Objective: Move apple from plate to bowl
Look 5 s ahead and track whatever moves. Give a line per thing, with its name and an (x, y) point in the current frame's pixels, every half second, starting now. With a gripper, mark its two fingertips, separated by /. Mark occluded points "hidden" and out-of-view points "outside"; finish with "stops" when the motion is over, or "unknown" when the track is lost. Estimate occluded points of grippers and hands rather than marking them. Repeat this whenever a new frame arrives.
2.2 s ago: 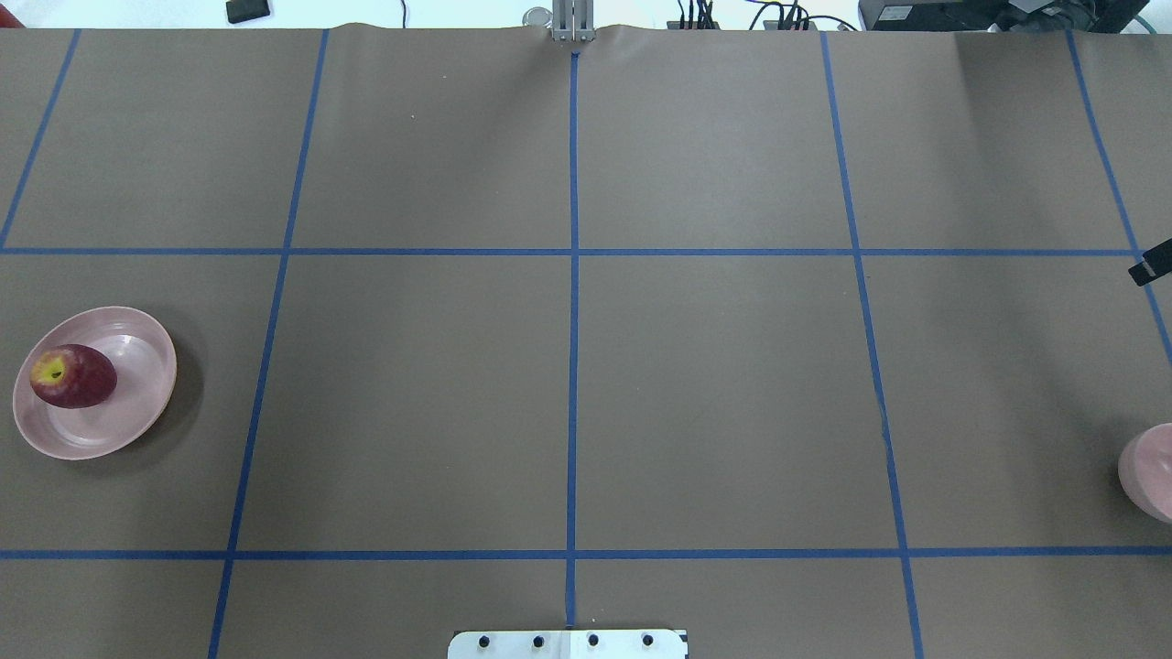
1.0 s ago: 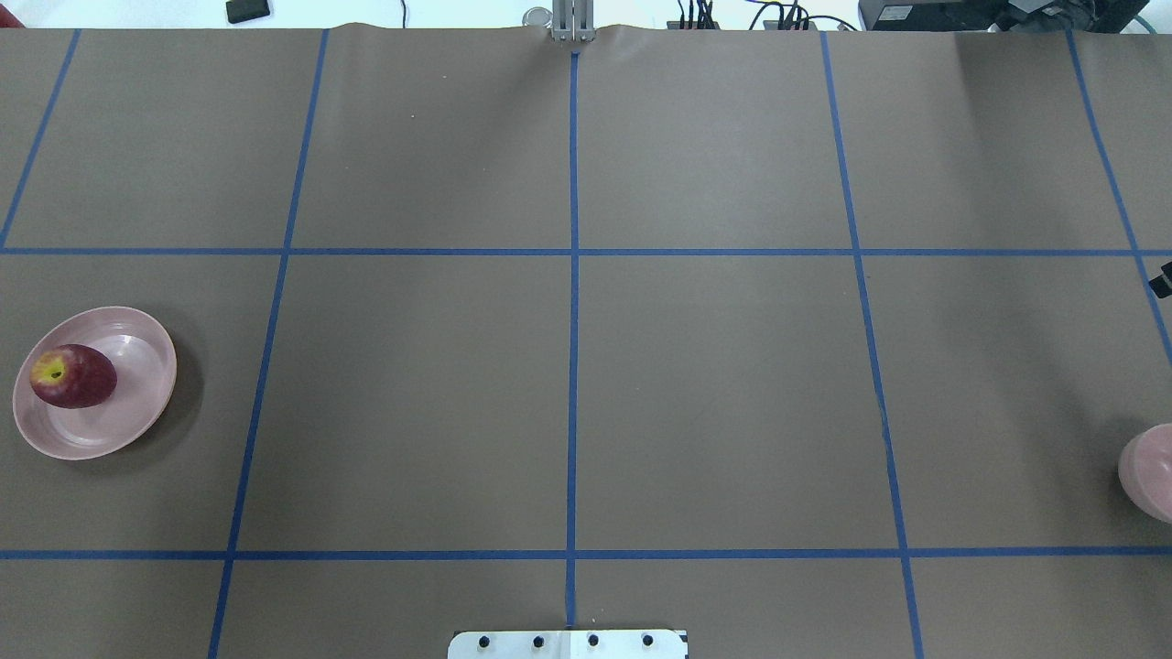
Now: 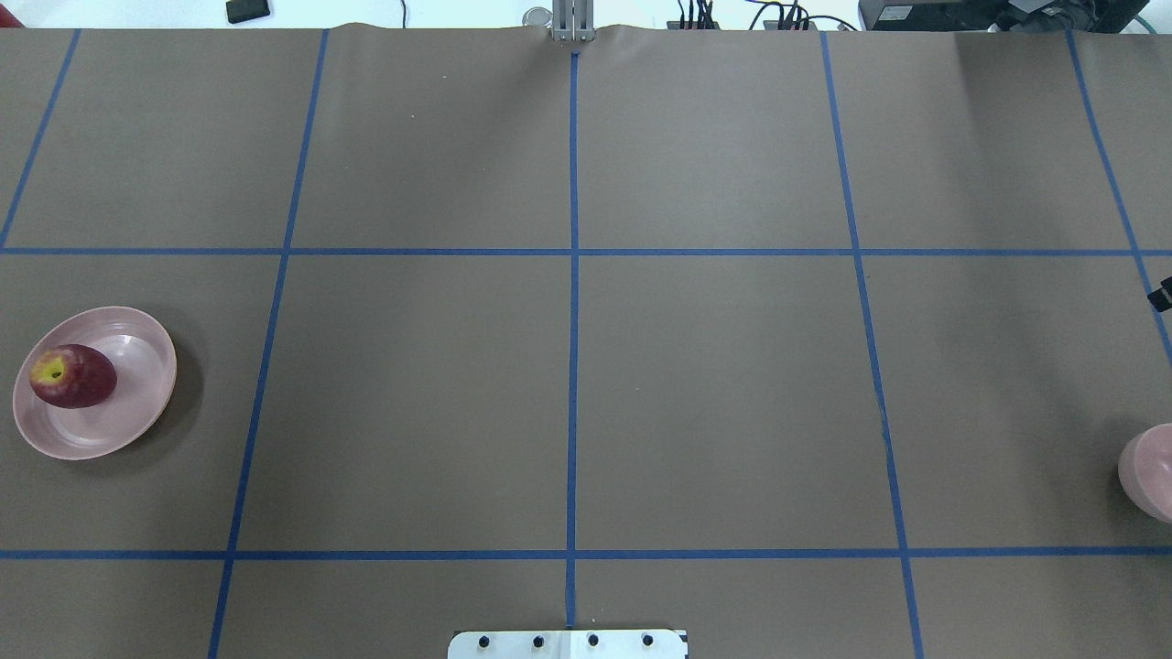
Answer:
pink bowl: (1168, 472) (1168, 472) (1168, 472) (1168, 472) (1168, 472) (1168, 474) (1141, 456) (1059, 382) (839, 283) (666, 241) (596, 249)
robot's right gripper: (1159, 303)/outside outside outside outside outside outside outside (1094, 381)/(1096, 381) (881, 284)/(884, 284) (705, 256)/(708, 257) (629, 258)/(632, 259)

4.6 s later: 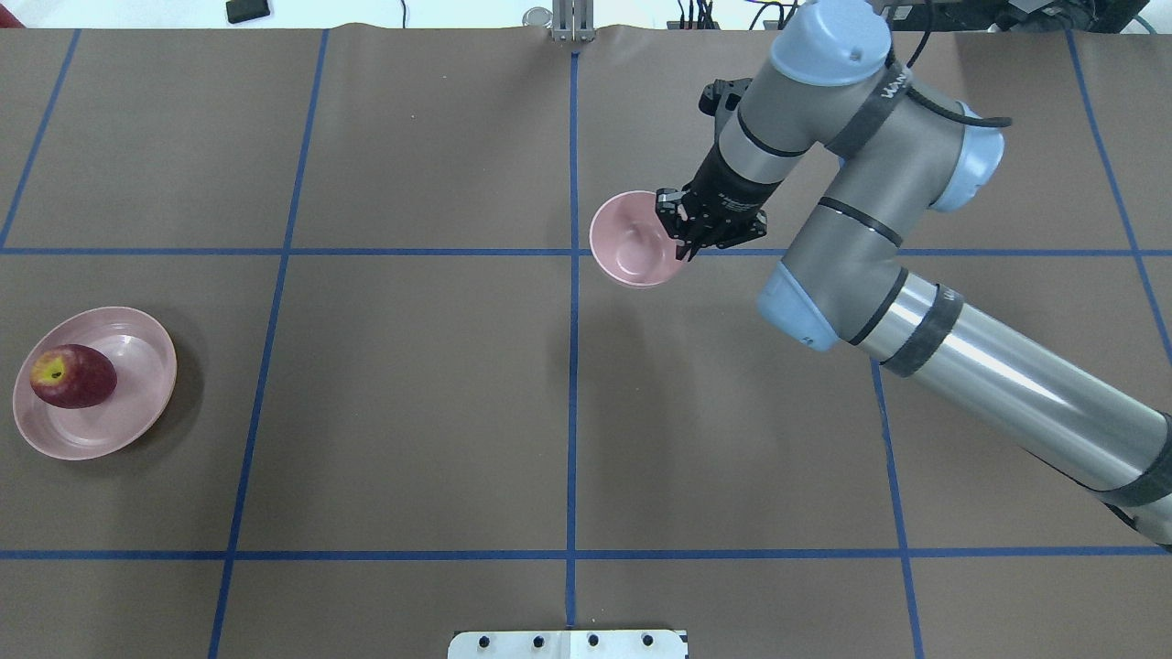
pink bowl: (639, 238) (583, 253) stops
red apple: (73, 375) (73, 375) (73, 375) (73, 375) (73, 375) (73, 375) (73, 375) (73, 375) (73, 375) (76, 374) (113, 356)
robot's left gripper: outside outside outside outside outside outside/(61, 353) (30, 354)/(95, 370) (28, 360)/(92, 376) (35, 368)/(100, 382) (49, 377)/(110, 389) (63, 366)/(114, 377)
robot's right gripper: (682, 255)/(685, 256) (624, 265)/(627, 266) (614, 274)/(617, 274) (611, 268)/(614, 269) (606, 255)/(625, 258) (636, 235)/(699, 249) (650, 240)/(714, 255) (692, 245)/(756, 260) (705, 246)/(770, 261) (710, 245)/(774, 260) (717, 239)/(781, 255)

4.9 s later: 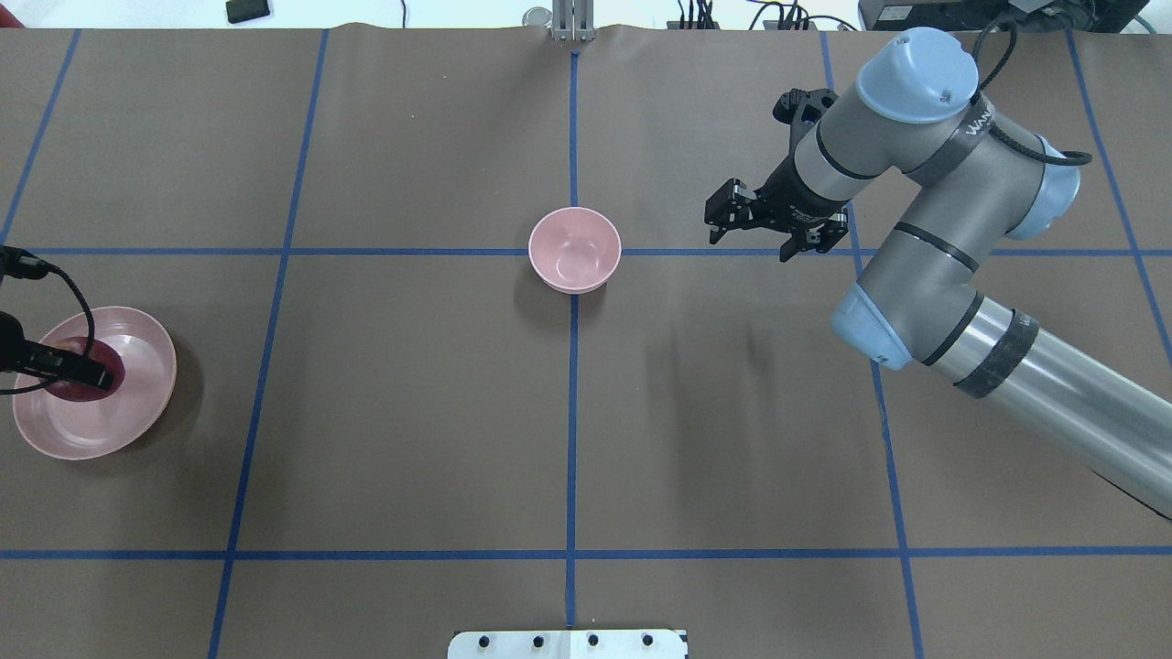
red apple: (82, 370) (221, 309) (357, 250) (439, 243) (521, 235) (582, 231) (580, 242) (579, 253) stops
robot's left gripper: (61, 373)/(112, 383) (107, 305)/(164, 308) (326, 256)/(390, 250) (511, 225)/(572, 219) (555, 226)/(612, 222) (550, 239)/(606, 236) (553, 253)/(608, 250) (548, 258)/(606, 255) (543, 251)/(609, 248) (430, 272)/(504, 275) (155, 277)/(234, 297)
robot's right gripper: (714, 241)/(779, 256) (780, 240)/(845, 256) (996, 254)/(1063, 256) (1074, 270)/(1142, 268) stops

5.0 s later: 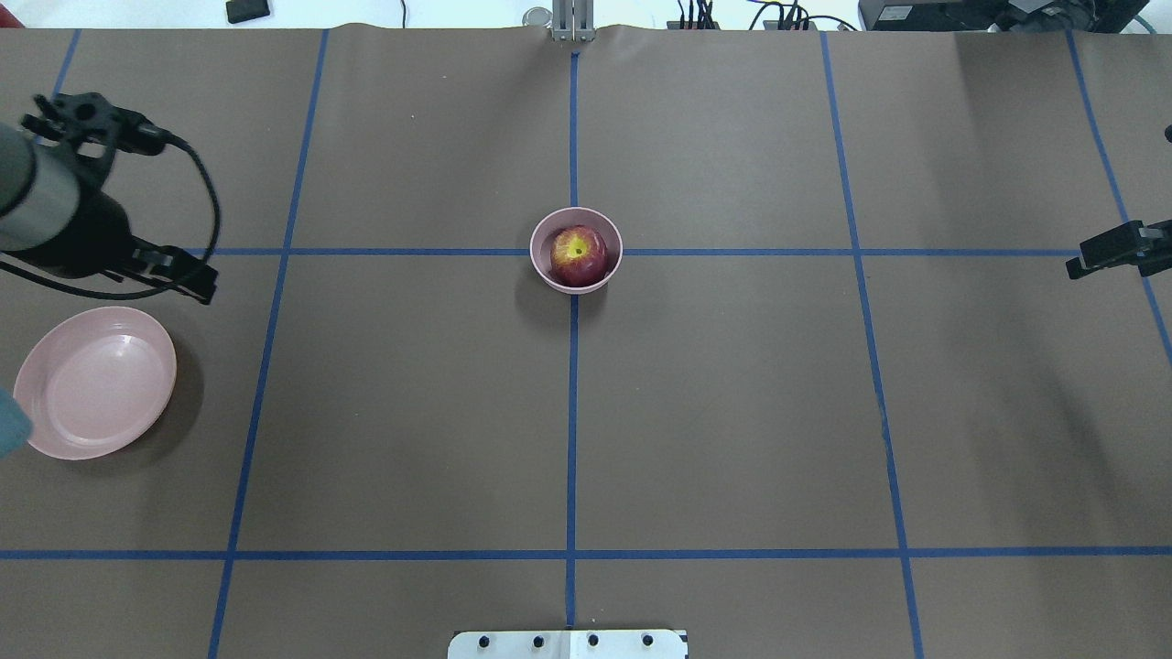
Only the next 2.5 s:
robot's left gripper: (142, 275)/(221, 295) outside/(49, 263) outside/(23, 268) outside/(25, 253) outside outside

